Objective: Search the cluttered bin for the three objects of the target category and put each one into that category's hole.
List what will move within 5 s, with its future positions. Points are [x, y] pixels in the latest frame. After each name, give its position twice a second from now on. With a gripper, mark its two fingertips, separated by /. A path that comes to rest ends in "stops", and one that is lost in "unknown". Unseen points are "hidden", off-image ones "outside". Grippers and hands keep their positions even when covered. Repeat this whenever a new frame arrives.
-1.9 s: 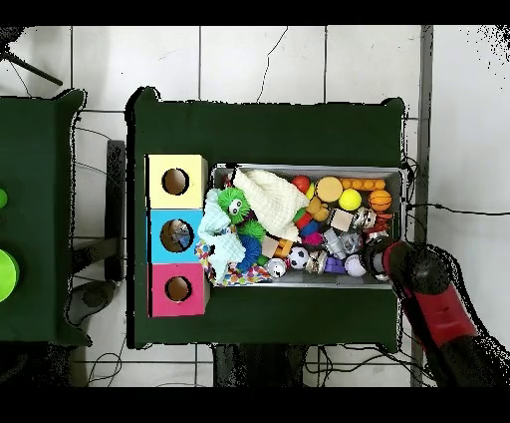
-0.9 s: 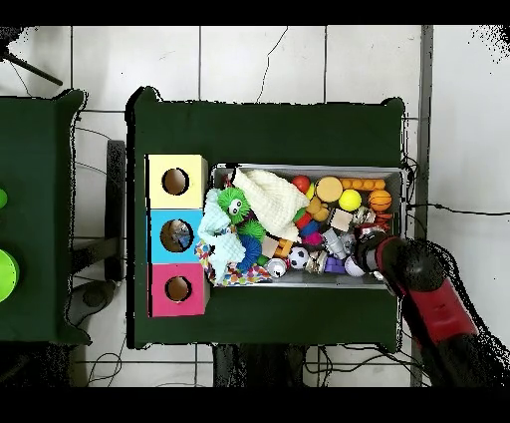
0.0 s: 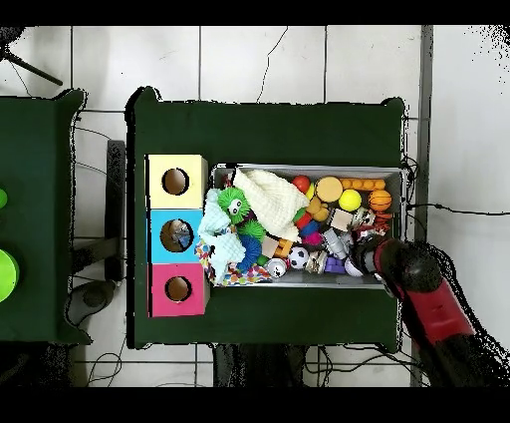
gripper: [353, 232]/[355, 246] [356, 238]/[358, 252] [356, 243]/[359, 257] [357, 245]/[359, 259] [357, 245]/[360, 259] [356, 243]/[358, 257] [355, 234]/[357, 247] [355, 233]/[357, 247] [355, 234]/[357, 245] stops

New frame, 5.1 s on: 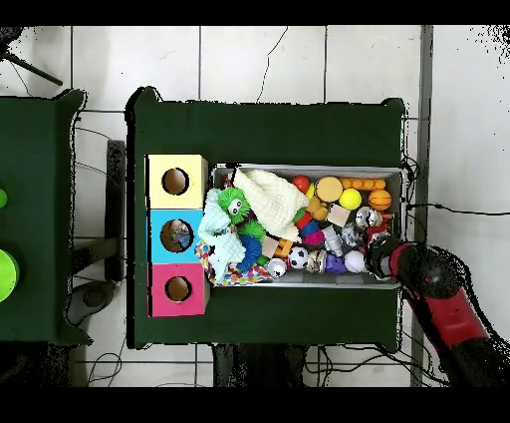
gripper: [360, 232]/[362, 238] [347, 217]/[347, 217] [333, 209]/[333, 209] [347, 210]/[347, 210] [366, 221]/[366, 221] [378, 228]/[381, 242] [374, 233]/[376, 247] [356, 240]/[359, 254] [342, 242]/[344, 255] [345, 240]/[347, 253] [347, 236]/[351, 250]

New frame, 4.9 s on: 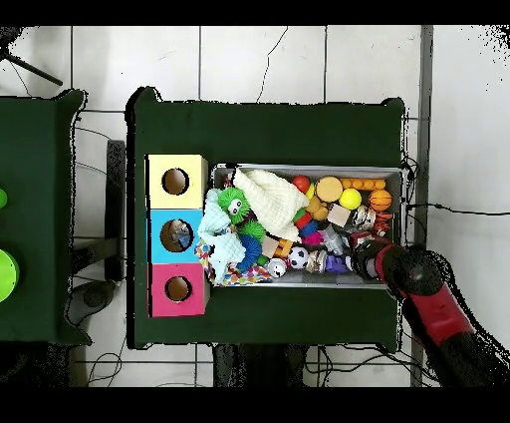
white baseball: [355, 262] [355, 263] [355, 263] [355, 263] [355, 263] [354, 262] [354, 262] [352, 258] [349, 253] [344, 251] hidden
gripper: [346, 238]/[349, 251] [362, 233]/[367, 246] [391, 227]/[396, 241] [393, 231]/[397, 245] [379, 241]/[383, 255] [366, 249]/[370, 262] [369, 244]/[372, 257] [365, 237]/[368, 251] [362, 231]/[364, 244] [353, 225]/[355, 238] [331, 220]/[332, 234]

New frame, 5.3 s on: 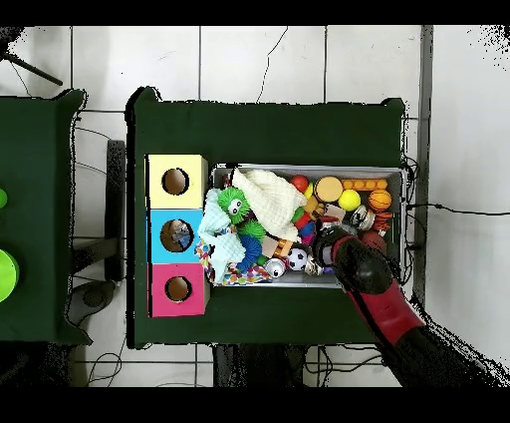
crumpled clear plastic bottle: [347, 231] [347, 231] [347, 231] [347, 233] [347, 234] [347, 234] [347, 234] [346, 232] [343, 226] [339, 219] [340, 213]
wooden cube: [333, 215] [333, 215] [334, 215] [334, 214] [335, 214] [335, 214] [335, 214] [333, 213] [327, 211] [320, 209] [319, 207]
yellow tennis ball: [350, 200] [350, 200] [350, 200] [350, 200] [350, 200] [350, 200] [350, 200] [349, 199] [345, 198] [338, 194] [334, 189]
wooden cylinder: [328, 189] [328, 189] [328, 189] [328, 189] [328, 189] [328, 189] [328, 189] [328, 189] [322, 189] [311, 188] [307, 188]
gripper: [318, 219]/[319, 233] [317, 222]/[317, 236] [325, 231]/[327, 245] [344, 228]/[346, 242] [360, 223]/[362, 237] [356, 230]/[358, 243] [356, 230]/[357, 243] [355, 229]/[356, 243] [351, 221]/[349, 234] [346, 217]/[346, 222] [346, 209]/[346, 214]

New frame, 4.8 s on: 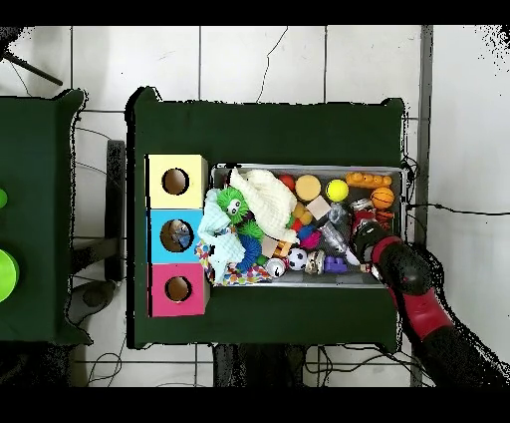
crumpled clear plastic bottle: [339, 215] [342, 210] [347, 207] [358, 202] [361, 198] [350, 197] [343, 196] hidden hidden hidden hidden
crushed silver can: [363, 208] [361, 211] [353, 207] [351, 206] [351, 206] [351, 206] hidden hidden hidden hidden hidden
gripper: [346, 211]/[346, 216] [351, 208]/[351, 213] [357, 203]/[359, 209] [379, 191]/[384, 198] [379, 188]/[384, 195] [371, 188]/[374, 197] [363, 190]/[366, 199] [347, 191]/[350, 199] [333, 190]/[335, 198] [327, 191]/[328, 200] [312, 187]/[313, 195]

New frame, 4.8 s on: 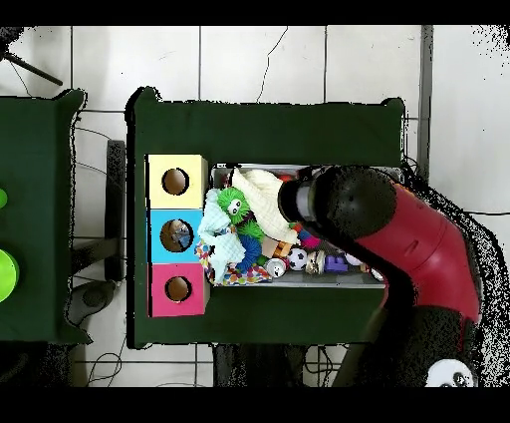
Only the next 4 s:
gripper: [320, 190]/[321, 198] [306, 186]/[306, 194] [294, 185]/[294, 194] [288, 186]/[288, 195] [283, 187]/[283, 195] [275, 191]/[274, 199] [262, 197]/[261, 205] [254, 198]/[252, 206] [250, 194]/[248, 203]

